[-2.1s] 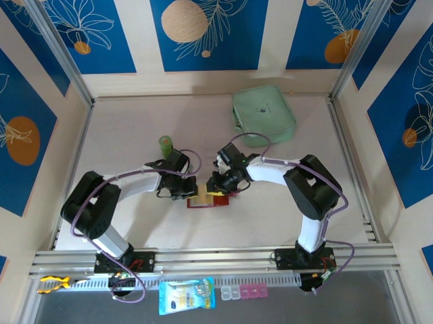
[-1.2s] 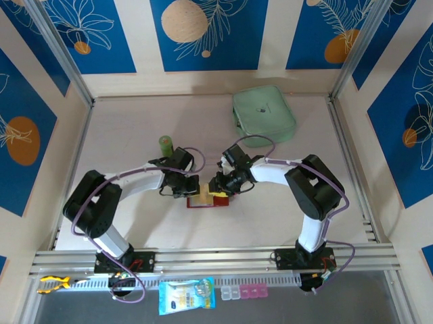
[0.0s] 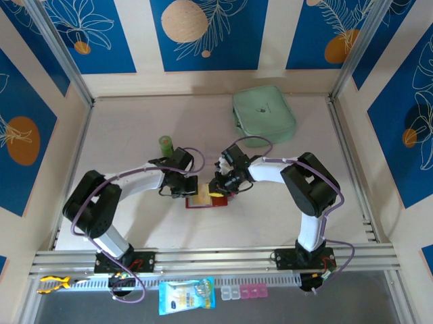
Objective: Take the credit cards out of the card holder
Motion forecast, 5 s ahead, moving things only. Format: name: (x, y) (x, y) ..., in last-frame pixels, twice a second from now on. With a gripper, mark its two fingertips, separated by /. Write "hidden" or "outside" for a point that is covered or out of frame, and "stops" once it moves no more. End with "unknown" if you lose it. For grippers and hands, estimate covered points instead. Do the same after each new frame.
gold credit card: (199, 194) (200, 194) (202, 194) (206, 193) (214, 185) (225, 169) (223, 153) (220, 148) (219, 154) stops
robot's left gripper: (195, 194)/(196, 194) (195, 195)/(196, 195) (196, 194)/(196, 194) (196, 194)/(196, 194) (197, 194)/(198, 193) (193, 183)/(195, 183) (185, 193)/(191, 191) (187, 196)/(193, 194) stops
robot's right gripper: (210, 193)/(212, 194) (213, 191)/(216, 192) (209, 193)/(212, 194) (209, 194)/(210, 194) (222, 190)/(222, 190) (229, 169)/(229, 169) (230, 152)/(230, 152) (224, 147)/(224, 146) (224, 153)/(224, 152) (226, 152)/(226, 149) (221, 137)/(221, 137)

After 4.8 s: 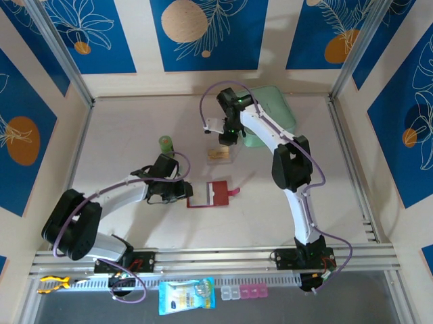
robot's right gripper: (224, 143)/(224, 140) (218, 143)/(218, 143) (219, 149)/(219, 147) (214, 148)/(216, 145) (206, 187)/(208, 187) (199, 191)/(203, 192) (201, 193)/(206, 194) (205, 193)/(210, 194) (203, 191)/(207, 192) (200, 195)/(203, 196) (204, 194)/(208, 195)

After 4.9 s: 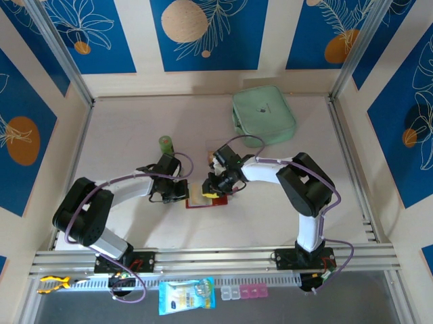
robot's left gripper: (186, 197)/(187, 197) (189, 191)/(191, 190) (195, 191)/(200, 189) (199, 192)/(203, 190) (204, 190)/(211, 186) (214, 191)/(222, 188) (210, 186)/(217, 183) (192, 187)/(196, 185) (189, 193)/(190, 192) stops
robot's right gripper: (204, 194)/(208, 195) (206, 195)/(209, 196) (207, 195)/(211, 196) (207, 193)/(210, 193) (217, 184)/(220, 185) (226, 182)/(230, 183) (225, 184)/(229, 185) (215, 187)/(218, 188) (208, 190)/(211, 191) (206, 189)/(209, 190) (203, 191)/(207, 192)

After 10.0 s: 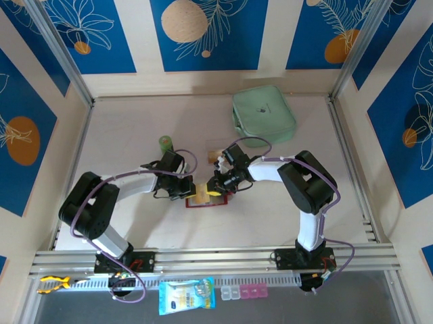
gold credit card: (202, 194) (204, 193) (212, 188) (220, 181) (225, 166) (223, 151) (221, 148) (221, 154) (221, 156) (221, 156) hidden
robot's left gripper: (195, 195)/(195, 194) (195, 195)/(195, 194) (195, 193)/(195, 193) (195, 184)/(196, 184) (192, 181)/(193, 181) (189, 183)/(191, 183) (188, 181)/(189, 180) (187, 182)/(188, 181) (188, 183)/(189, 182) (188, 187)/(188, 187) (186, 196)/(187, 196)
robot's right gripper: (207, 192)/(209, 193) (210, 192)/(211, 193) (217, 190)/(218, 191) (225, 180)/(226, 180) (230, 167)/(230, 167) (227, 148)/(227, 148) (225, 146)/(225, 146) (225, 152)/(225, 149) (224, 148)/(225, 145) (215, 172)/(216, 171) (202, 185)/(207, 186)

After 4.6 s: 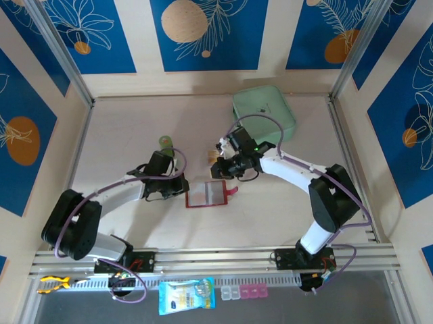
robot's left gripper: (188, 189)/(188, 189) (186, 196)/(187, 196) (186, 197)/(187, 197) (186, 197)/(186, 197) (186, 197)/(186, 197) (186, 197)/(186, 197) (186, 192)/(188, 191) (192, 193)/(196, 190) (197, 189)/(200, 188) (206, 184)/(209, 182) (214, 185)/(220, 182)
robot's right gripper: (212, 176)/(214, 176) (202, 186)/(207, 187) (199, 191)/(206, 192) (197, 191)/(203, 192) (200, 193)/(206, 194) (202, 193)/(208, 194) (204, 193)/(209, 194) (204, 194)/(209, 195) (206, 191)/(211, 192) (215, 180)/(220, 181) (223, 180)/(228, 181)

